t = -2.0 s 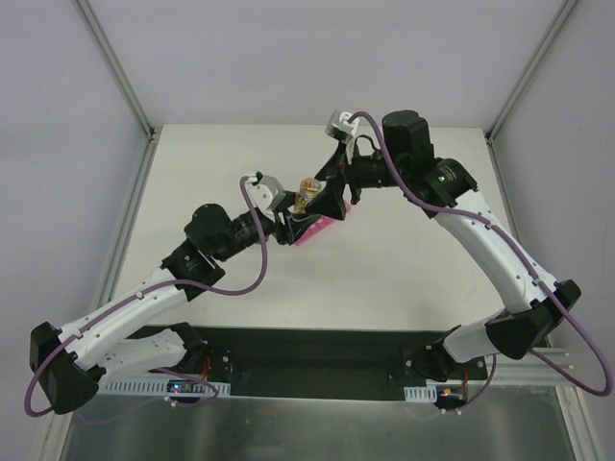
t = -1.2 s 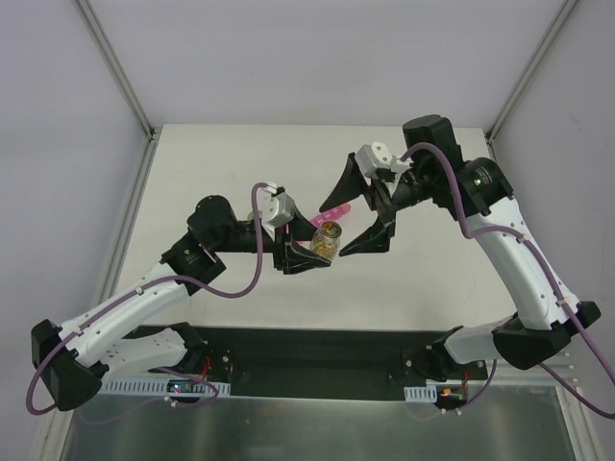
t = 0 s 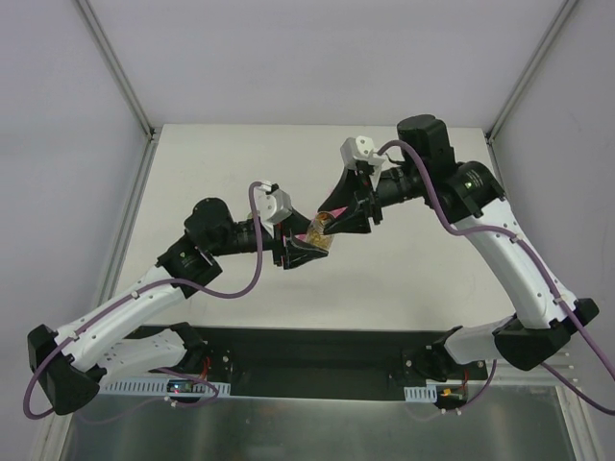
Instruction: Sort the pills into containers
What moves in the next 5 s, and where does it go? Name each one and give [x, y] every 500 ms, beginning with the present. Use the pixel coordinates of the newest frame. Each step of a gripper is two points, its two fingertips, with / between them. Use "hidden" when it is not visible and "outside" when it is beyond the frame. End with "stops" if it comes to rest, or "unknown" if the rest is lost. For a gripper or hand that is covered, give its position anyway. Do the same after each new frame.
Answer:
clear bottle of yellow pills: [320, 231] [310, 205] [317, 213] [324, 230] [326, 236] [321, 228] [313, 205] [310, 204] [322, 232] [321, 234] [318, 226]
robot's left gripper: [324, 229]/[328, 247] [311, 204]/[323, 220] [318, 210]/[326, 226] [332, 237]/[333, 254] [333, 242]/[332, 259] [325, 227]/[329, 244] [311, 204]/[324, 217] [313, 204]/[323, 219] [327, 232]/[328, 249] [329, 238]/[328, 255] [320, 225]/[325, 242]
robot's right gripper: [323, 229]/[319, 213] [310, 200]/[314, 186] [319, 217]/[321, 183] [339, 252]/[323, 212] [332, 244]/[322, 224] [320, 226]/[317, 210] [307, 198]/[313, 186] [314, 213]/[318, 180] [334, 242]/[319, 201] [324, 236]/[316, 219] [316, 228]/[313, 212]

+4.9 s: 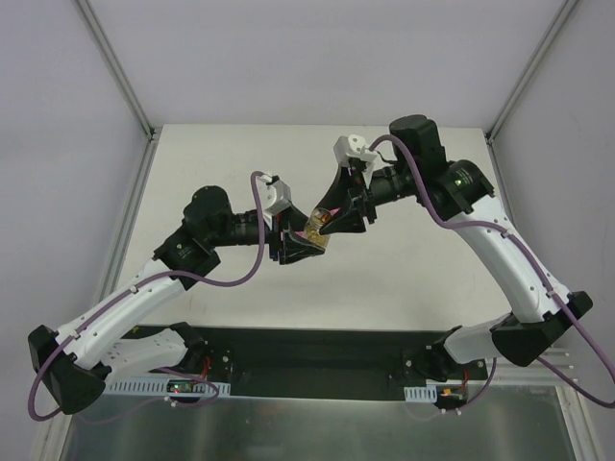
clear bottle of yellow pills: [318, 229] [316, 211] [314, 209] [322, 208] [371, 196] [419, 192] [422, 197] stops
robot's left gripper: [322, 227]/[325, 244] [317, 211]/[327, 226] [315, 210]/[326, 225] [307, 203]/[324, 227] [288, 202]/[311, 231] [276, 216]/[301, 242] [276, 220]/[301, 244] [277, 221]/[301, 245] [277, 222]/[302, 246] [289, 219]/[314, 236] [294, 226]/[308, 233]
robot's right gripper: [317, 230]/[314, 214] [307, 212]/[309, 198] [306, 210]/[308, 196] [314, 205]/[316, 192] [363, 190]/[371, 180] [414, 180]/[425, 176] [415, 185]/[426, 182] [415, 186]/[428, 182] [413, 190]/[432, 184] [408, 159]/[426, 147] [343, 176]/[345, 175]

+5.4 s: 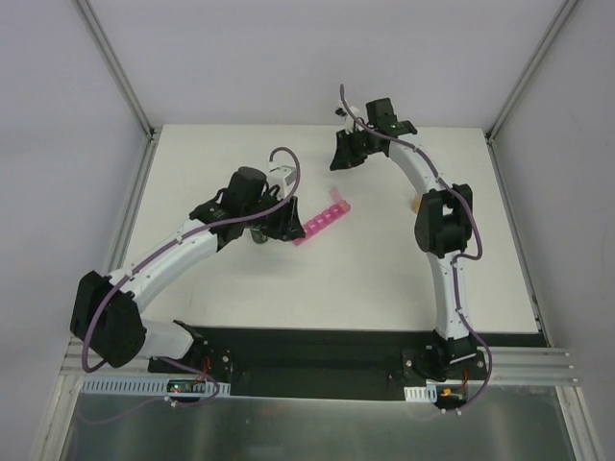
robot's left gripper: [297, 230]/[305, 233] [297, 213]/[315, 222] [304, 222]/[318, 236] [303, 228]/[312, 237] [304, 229]/[311, 237] stops
robot's right gripper: [331, 169]/[332, 168] [329, 175]/[331, 175] [328, 174]/[329, 173] [328, 178]/[330, 177] [327, 178]/[329, 178] [329, 191]/[330, 190] [333, 192]/[336, 191] [339, 187]/[345, 188] [337, 194]/[340, 194] [341, 194]/[343, 194] [343, 199]/[347, 199]

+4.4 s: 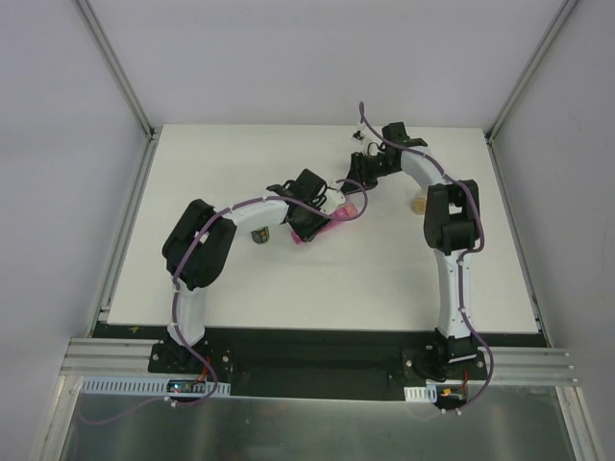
robot's right gripper: [340, 193]/[343, 193] [343, 199]/[346, 199] [343, 201]/[348, 200] [346, 204]/[348, 204] [351, 210]/[352, 210] stops

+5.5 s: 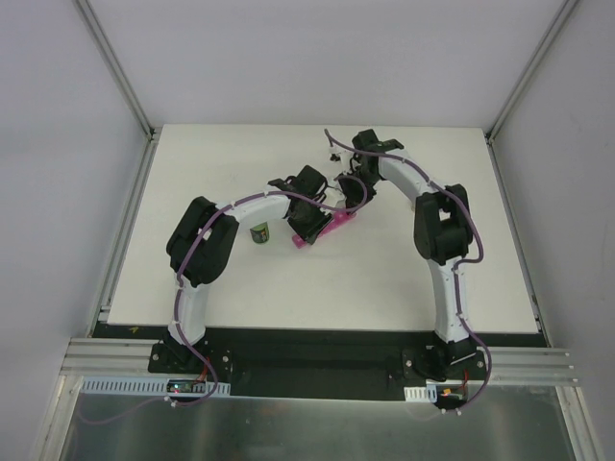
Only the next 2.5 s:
robot's right gripper: [348, 213]/[350, 212] [349, 202]/[350, 201] [350, 217]/[350, 216] [349, 215]/[350, 215] [366, 182]/[367, 182] [388, 187]/[390, 186]

